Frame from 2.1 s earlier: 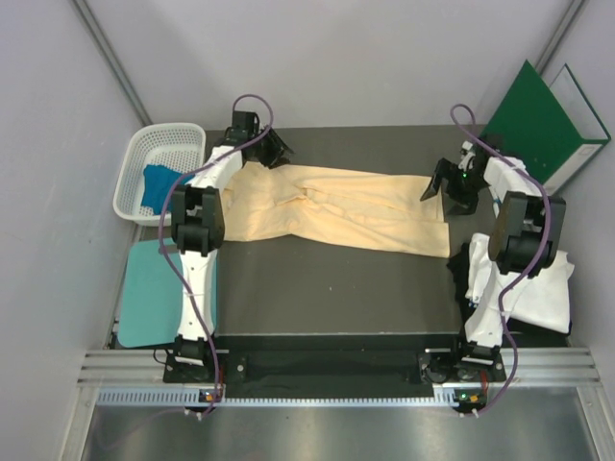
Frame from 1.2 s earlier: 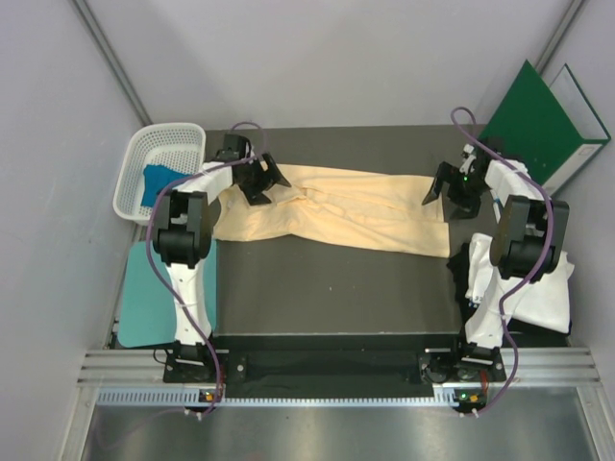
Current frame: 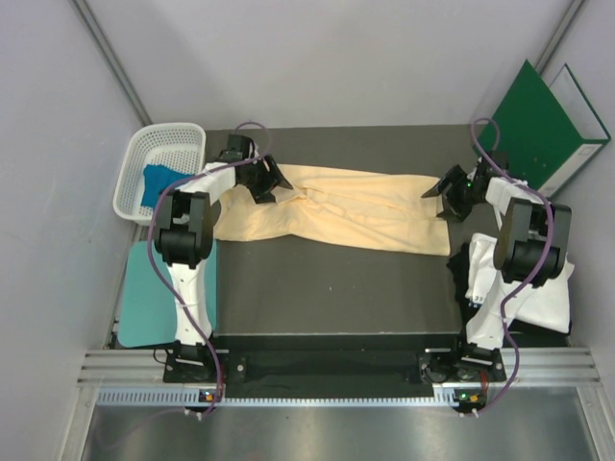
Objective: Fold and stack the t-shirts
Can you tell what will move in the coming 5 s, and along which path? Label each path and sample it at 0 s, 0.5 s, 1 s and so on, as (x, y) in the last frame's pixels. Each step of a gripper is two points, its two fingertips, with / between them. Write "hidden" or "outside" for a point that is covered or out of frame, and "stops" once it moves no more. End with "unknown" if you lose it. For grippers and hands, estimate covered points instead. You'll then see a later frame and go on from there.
robot's left gripper: (278, 200)/(293, 188) (278, 200)/(292, 188) (277, 200)/(292, 188) (275, 201)/(290, 189) (276, 196)/(289, 186) (288, 198)/(298, 191) (300, 204)/(300, 204) (296, 174)/(296, 174) (275, 188)/(296, 172) (283, 203)/(297, 193) (300, 198)/(300, 198)
robot's right gripper: (424, 197)/(438, 214) (427, 203)/(436, 215) (431, 213)/(431, 213) (444, 201)/(444, 201) (462, 214)/(462, 214) (458, 216)/(459, 217) (451, 219)/(455, 223) (431, 205)/(450, 224) (436, 212)/(458, 230) stops

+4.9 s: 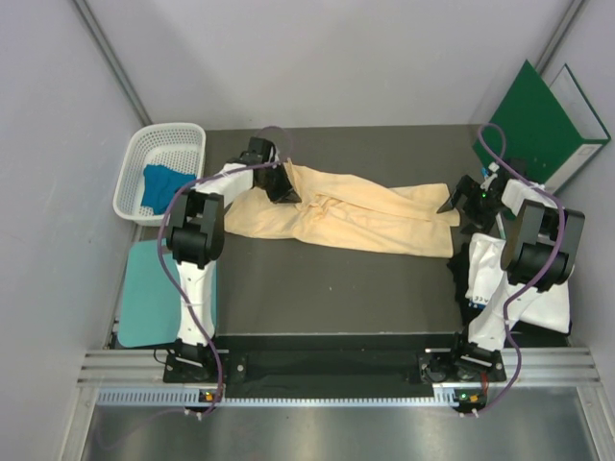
pale yellow t-shirt: (336, 210) (336, 210) (335, 210) (333, 209) (333, 209) (325, 208) (316, 207) (314, 206) (312, 206) (308, 206) (317, 217)
robot's left gripper: (300, 200)/(300, 200) (305, 163)/(305, 163) (289, 176)/(308, 160) (237, 177)/(260, 164) (253, 180)/(253, 180) (228, 177)/(228, 177) (224, 185)/(224, 185) (224, 188)/(224, 188) (222, 182)/(222, 182) (230, 170)/(230, 170) (239, 160)/(257, 143)
robot's right gripper: (438, 213)/(461, 231) (439, 213)/(462, 231) (445, 212)/(470, 229) (449, 210)/(475, 227) (450, 209)/(476, 227) (440, 209)/(465, 226) (426, 201)/(451, 217) (411, 178)/(435, 192) (407, 187)/(407, 187) (417, 214)/(418, 214) (425, 243)/(427, 244)

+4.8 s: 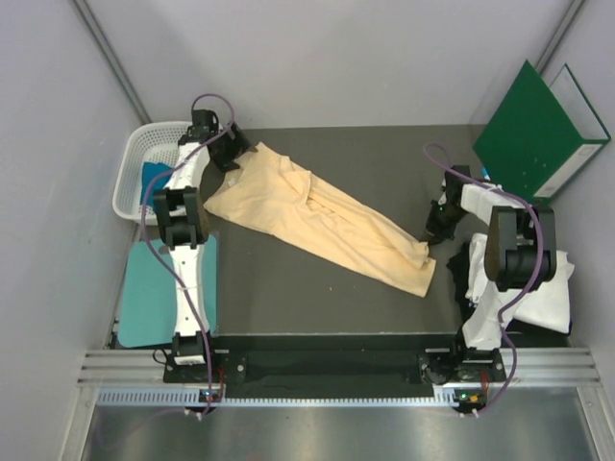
pale yellow t-shirt: (314, 215) (322, 220) (324, 222) (324, 222) (321, 227) (312, 243) stops
robot's left gripper: (238, 167)/(254, 151) (251, 172)/(271, 154) (301, 266)/(324, 250) (321, 264)/(328, 257) (331, 254)/(331, 254) (290, 288)/(302, 283) (261, 263)/(293, 255) (251, 266)/(283, 255) (249, 269)/(281, 257) (248, 275)/(279, 263) (247, 264)/(278, 251)
robot's right gripper: (423, 245)/(424, 245) (429, 223)/(436, 226) (434, 212)/(465, 221) (428, 202)/(458, 212) (420, 202)/(449, 214) (374, 196)/(402, 201) (314, 176)/(334, 183) (285, 200)/(306, 203) (298, 199)/(323, 197) (302, 195)/(328, 192) (306, 192)/(306, 192)

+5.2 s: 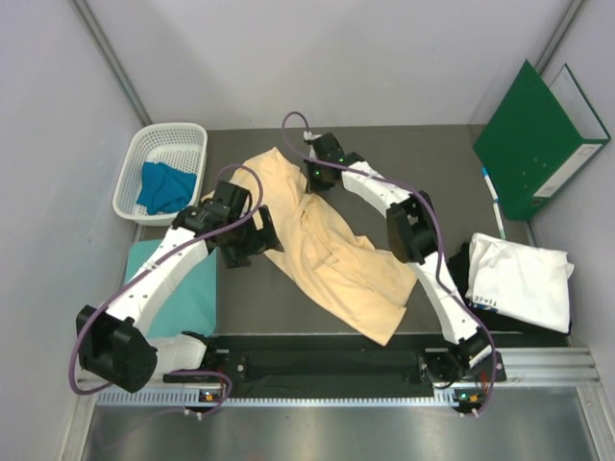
pale yellow t-shirt: (313, 243) (342, 229) (360, 223) (356, 227) (338, 232) (338, 232) (338, 232) (338, 232) (335, 232) stops
robot's left gripper: (252, 263)/(282, 250) (285, 283)/(313, 270) (347, 290)/(362, 283) (325, 299)/(325, 299) (274, 293)/(306, 294) (269, 203)/(297, 194) (280, 180)/(300, 163) (308, 170)/(310, 168) (301, 165)/(301, 165) (295, 160)/(295, 160) (280, 167)/(290, 148)
robot's right gripper: (309, 190)/(309, 190) (371, 168)/(371, 168) (388, 175)/(416, 180) (407, 175)/(438, 182) (389, 198)/(418, 205) (374, 203)/(399, 212) (386, 255)/(405, 264) (377, 295)/(393, 302) (375, 317)/(380, 318) (382, 320)/(385, 320) (363, 274)/(397, 269)

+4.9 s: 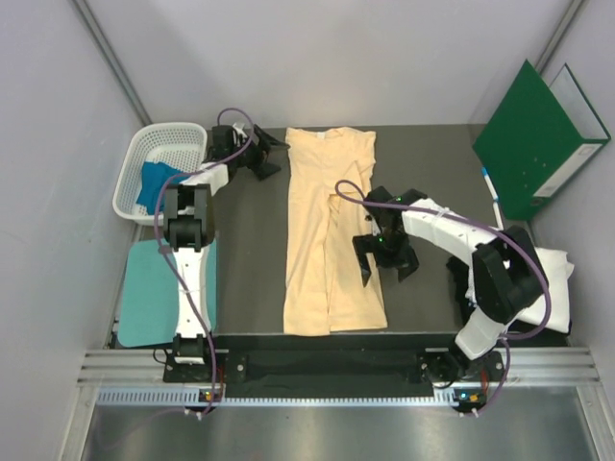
robot's left gripper: (282, 167)/(290, 146) (324, 192)/(340, 180) (333, 207)/(348, 197) (341, 207)/(351, 200) (344, 210)/(352, 205) (349, 218)/(349, 218) (346, 209)/(346, 209) (324, 228)/(348, 219) (282, 281)/(309, 272) (279, 313)/(300, 301) (291, 325)/(305, 317)
robot's right gripper: (366, 285)/(399, 280) (367, 248)/(399, 249) (390, 230)/(421, 237) (390, 231)/(421, 238) (389, 236)/(420, 242) (389, 235)/(420, 242) (388, 236)/(418, 243) (387, 242)/(417, 250) (382, 288)/(406, 299) (370, 316)/(386, 323) (361, 316)/(367, 319)

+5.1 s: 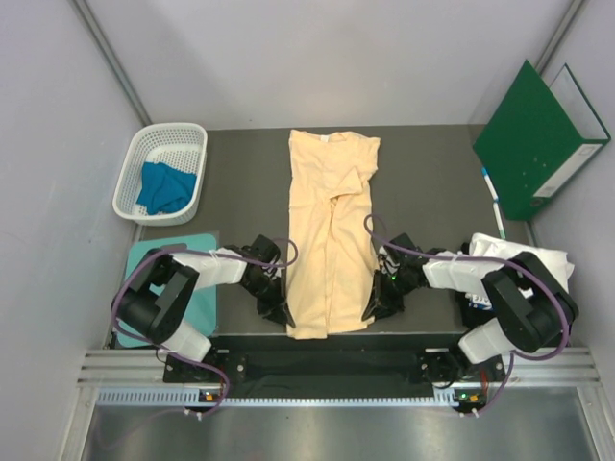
pale yellow t-shirt: (332, 232) (332, 208) (333, 192) (333, 189) (333, 186) (334, 183) (336, 180) (337, 178) (337, 180) (338, 178) (342, 175)
robot's left gripper: (294, 326)/(294, 326) (305, 274)/(305, 274) (308, 209)/(308, 209) (305, 193)/(307, 190) (283, 219)/(304, 201) (287, 246)/(306, 231) (300, 237)/(300, 237) (298, 206)/(298, 206) (296, 202)/(296, 202) (296, 184)/(296, 184) (304, 164)/(304, 164)
robot's right gripper: (364, 318)/(366, 318) (355, 267)/(356, 267) (361, 219)/(362, 220) (350, 184)/(354, 185) (369, 184)/(398, 190) (360, 230)/(380, 239) (357, 230)/(359, 231) (359, 208)/(361, 209) (360, 215)/(362, 216) (363, 206)/(365, 207) (368, 173)/(370, 174)

